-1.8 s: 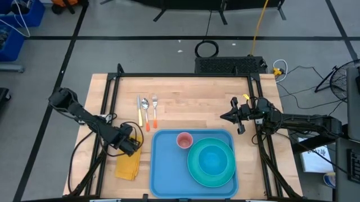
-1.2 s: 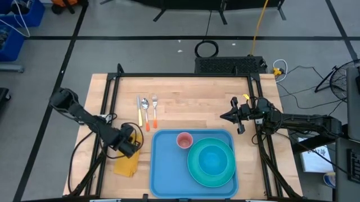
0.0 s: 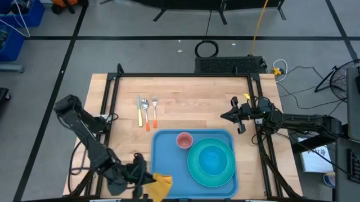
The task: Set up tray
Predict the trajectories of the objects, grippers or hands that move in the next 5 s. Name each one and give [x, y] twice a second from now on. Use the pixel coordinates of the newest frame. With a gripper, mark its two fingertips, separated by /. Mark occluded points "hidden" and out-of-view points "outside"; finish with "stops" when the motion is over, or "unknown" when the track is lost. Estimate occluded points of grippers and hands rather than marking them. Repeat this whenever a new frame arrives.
yellow napkin: [159, 186] [162, 170] [163, 165] stops
robot's left gripper: [157, 180]/[157, 180] [163, 158]/[164, 158] [162, 151]/[162, 151] [159, 148]/[161, 151] [157, 141]/[161, 149] [152, 123]/[155, 127] [157, 112]/[157, 112] [155, 106]/[159, 108] [152, 109]/[157, 112] [154, 110]/[157, 111] [157, 106]/[157, 106]

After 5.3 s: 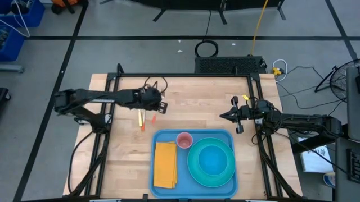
orange-handled fork: [157, 107] [166, 140] [170, 161] [170, 161] [169, 162] stops
robot's left gripper: [160, 105]/[160, 105] [163, 141]/[164, 141] [173, 158]/[173, 158] [172, 158]/[172, 158] [169, 159]/[170, 159] [168, 160]/[170, 160] [165, 160]/[171, 162] [145, 134]/[152, 136] [142, 112]/[148, 115] [143, 108]/[150, 111] [142, 112]/[149, 115]

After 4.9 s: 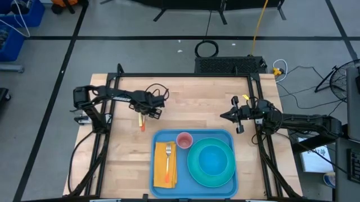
orange-handled spoon: [144, 114] [145, 114] [146, 114] [147, 114] [153, 112] [159, 111] [167, 128] [168, 154] [166, 161] stops
robot's left gripper: [143, 112]/[149, 115] [142, 113]/[148, 117] [146, 115]/[152, 118] [145, 117]/[150, 120] [147, 118]/[147, 118] [155, 112]/[155, 112] [167, 123]/[168, 123] [166, 159]/[167, 159] [167, 163]/[167, 163] [163, 162]/[163, 162] [163, 163]/[163, 163]

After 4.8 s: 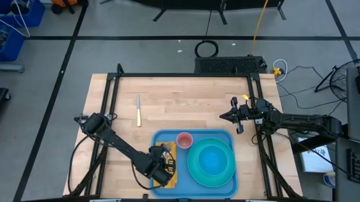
robot's left gripper: [163, 162]/[163, 162] [162, 163]/[164, 163] [163, 163]/[165, 163] [162, 161]/[165, 161] [166, 162]/[166, 162] [166, 161]/[167, 161] [166, 161]/[168, 161] [163, 160]/[165, 161] [141, 126]/[144, 127] [140, 114]/[148, 117] [135, 117]/[144, 119]

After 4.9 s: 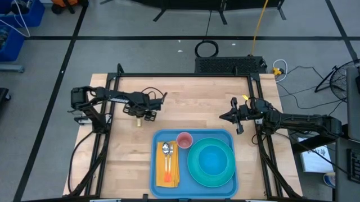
cream-handled knife: [138, 111] [142, 111] [144, 110] [156, 128] [159, 155] [160, 160] [160, 162] stops
robot's left gripper: [135, 115]/[144, 118] [139, 118]/[144, 120] [143, 116]/[145, 117] [156, 138]/[158, 139] [160, 164]/[162, 165] [160, 172]/[162, 172] [158, 170]/[164, 171] [157, 168]/[162, 169] [161, 169]/[165, 170] stops

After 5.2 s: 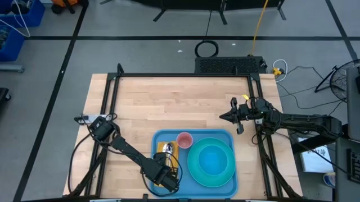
robot's left gripper: [161, 169]/[163, 169] [161, 169]/[164, 169] [156, 166]/[163, 167] [167, 148]/[172, 154] [191, 136]/[191, 136] [163, 110]/[163, 110] [146, 119]/[146, 119] [145, 112]/[145, 112] [140, 115]/[140, 115] stops
robot's right gripper: [220, 116]/[220, 116] [220, 116]/[220, 116] [220, 116]/[220, 116] [220, 118]/[220, 118] [220, 119]/[220, 119] [220, 113]/[220, 113] [222, 111]/[222, 111] [225, 108]/[225, 108] [228, 115]/[228, 115] stops

